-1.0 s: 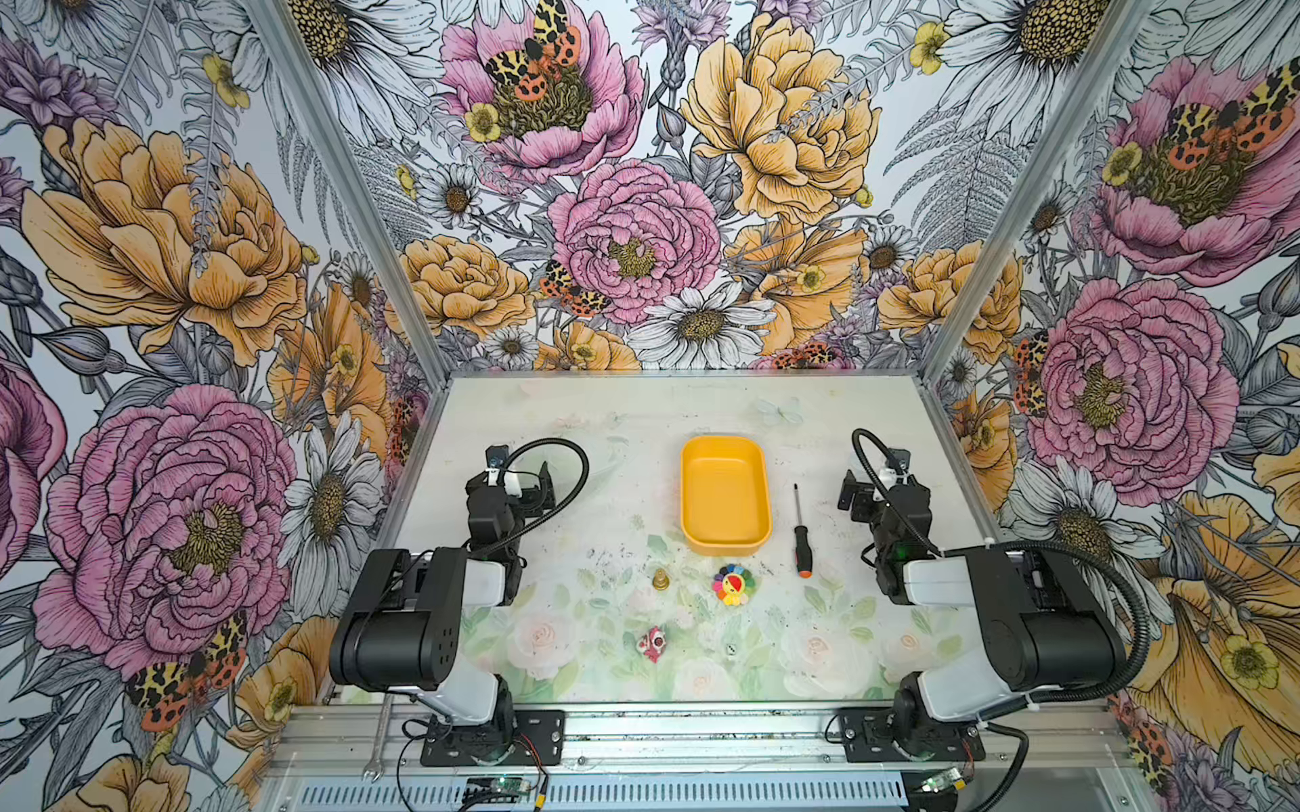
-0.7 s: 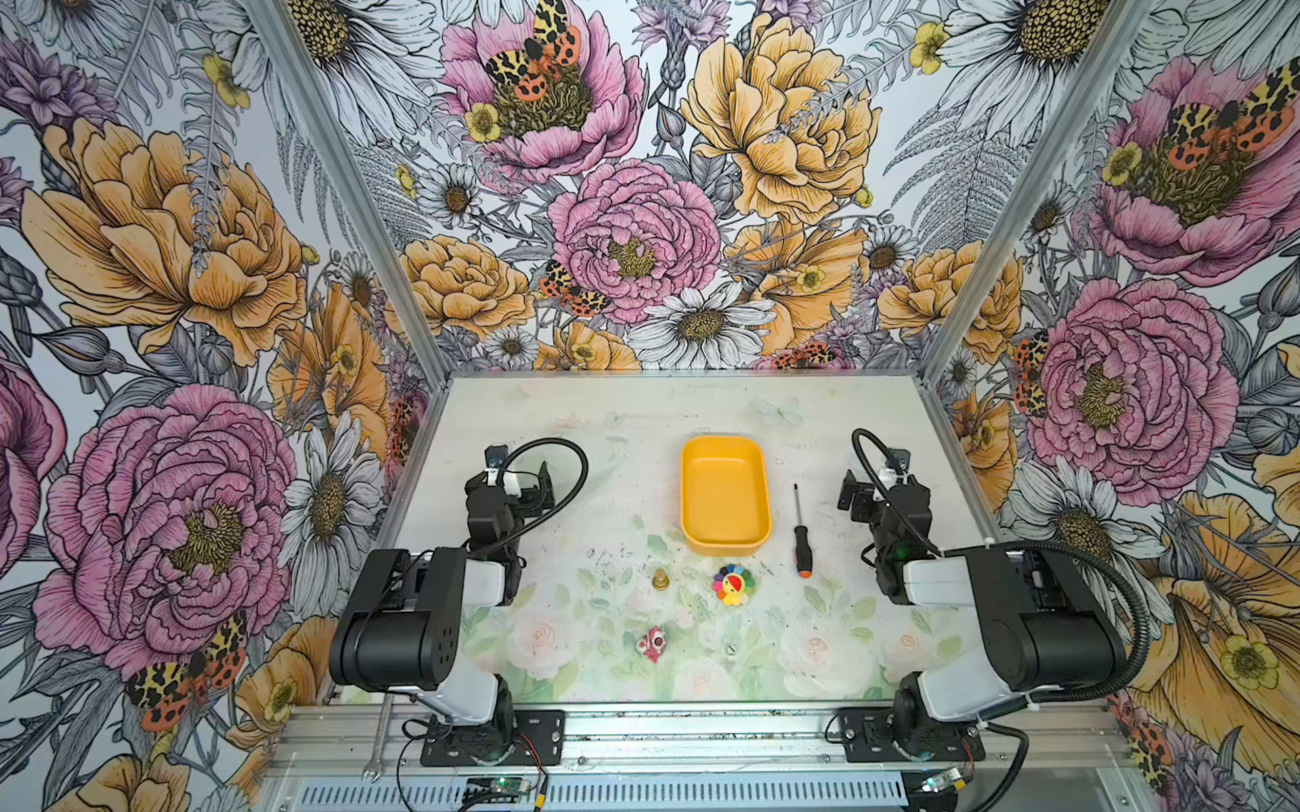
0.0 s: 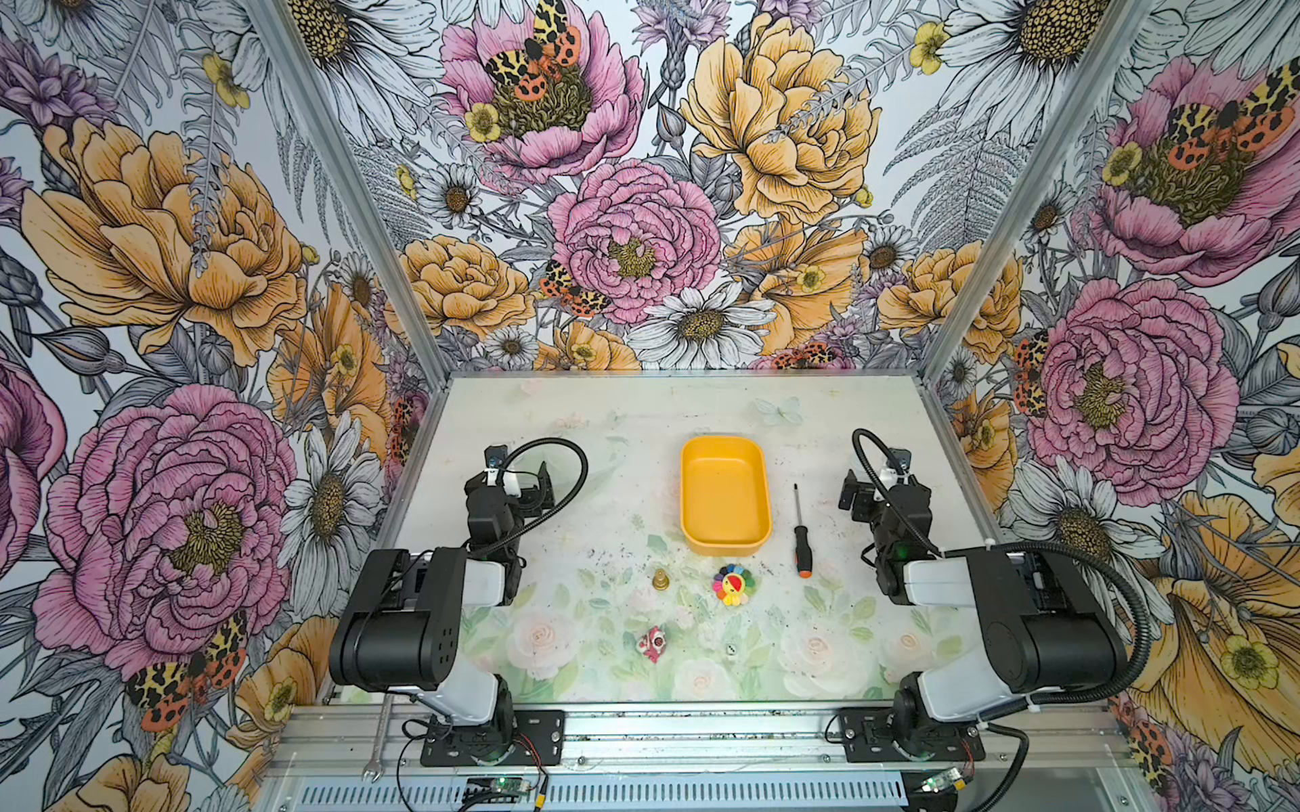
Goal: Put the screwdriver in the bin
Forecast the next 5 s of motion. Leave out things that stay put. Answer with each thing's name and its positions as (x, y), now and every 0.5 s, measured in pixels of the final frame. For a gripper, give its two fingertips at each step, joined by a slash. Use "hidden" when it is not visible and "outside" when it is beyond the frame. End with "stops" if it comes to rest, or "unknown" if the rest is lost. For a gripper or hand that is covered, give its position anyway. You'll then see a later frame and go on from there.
black and orange screwdriver: (802, 536) (802, 536) (802, 536) (802, 536) (802, 538) (804, 471) (733, 441) (731, 481) (729, 495) stops
left gripper: (485, 471)/(544, 465) (481, 441)/(542, 438) (532, 461)/(581, 471) (542, 466)/(589, 477) (546, 469)/(593, 481) (550, 471)/(597, 483) (557, 473)/(603, 485) stops
right gripper: (849, 473)/(906, 473) (841, 434)/(896, 426) (786, 522)/(831, 510) (791, 543)/(823, 532) (794, 550)/(813, 544) (794, 491)/(812, 483) (725, 459)/(743, 453) (723, 499)/(741, 493) (718, 515)/(737, 509) stops

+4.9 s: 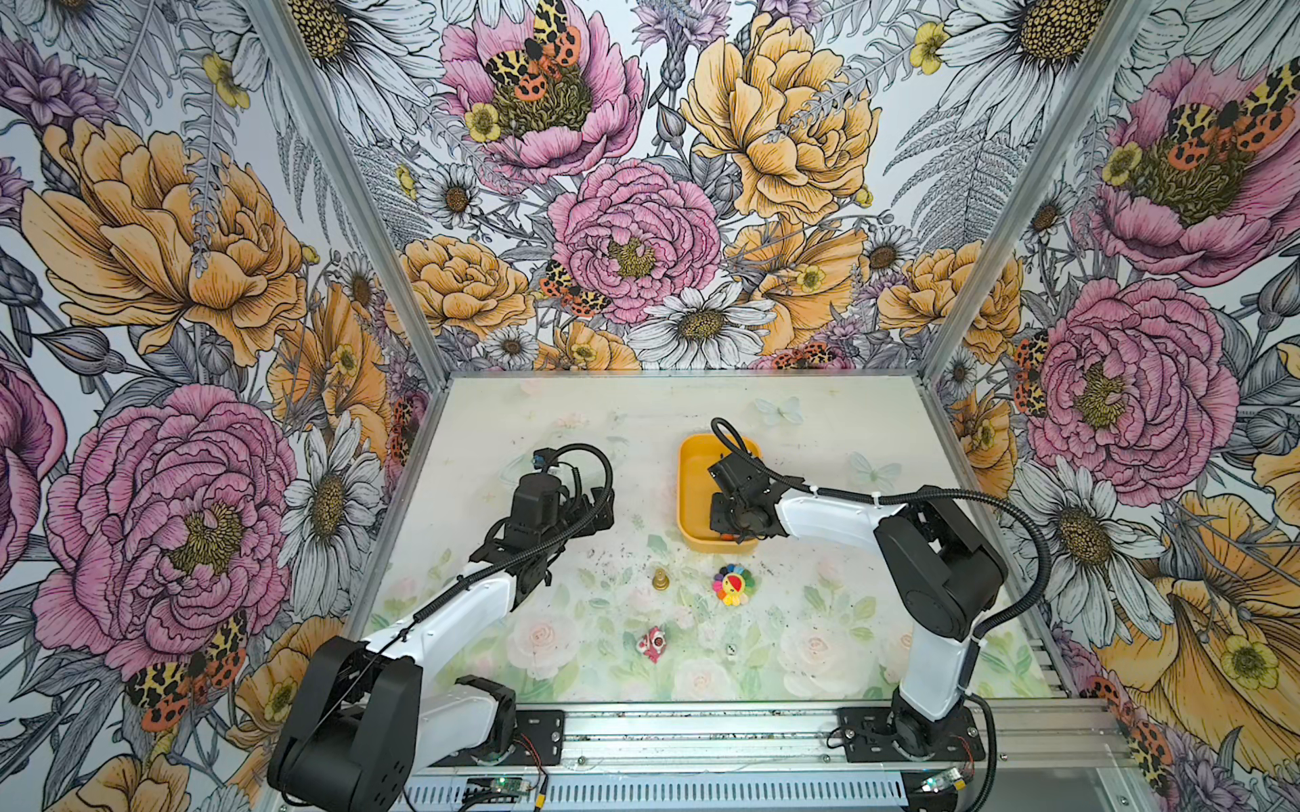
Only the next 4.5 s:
left gripper: (565, 477)/(611, 489) (564, 477)/(611, 489) (559, 471)/(607, 482) (530, 458)/(586, 460) (498, 443)/(560, 444) (493, 455)/(553, 455) (490, 475)/(550, 473) stops
right gripper: (713, 516)/(735, 510) (712, 511)/(749, 503) (729, 493)/(774, 485) (830, 474)/(883, 470) (858, 471)/(914, 471) (854, 468)/(912, 470) (850, 465)/(908, 467) stops

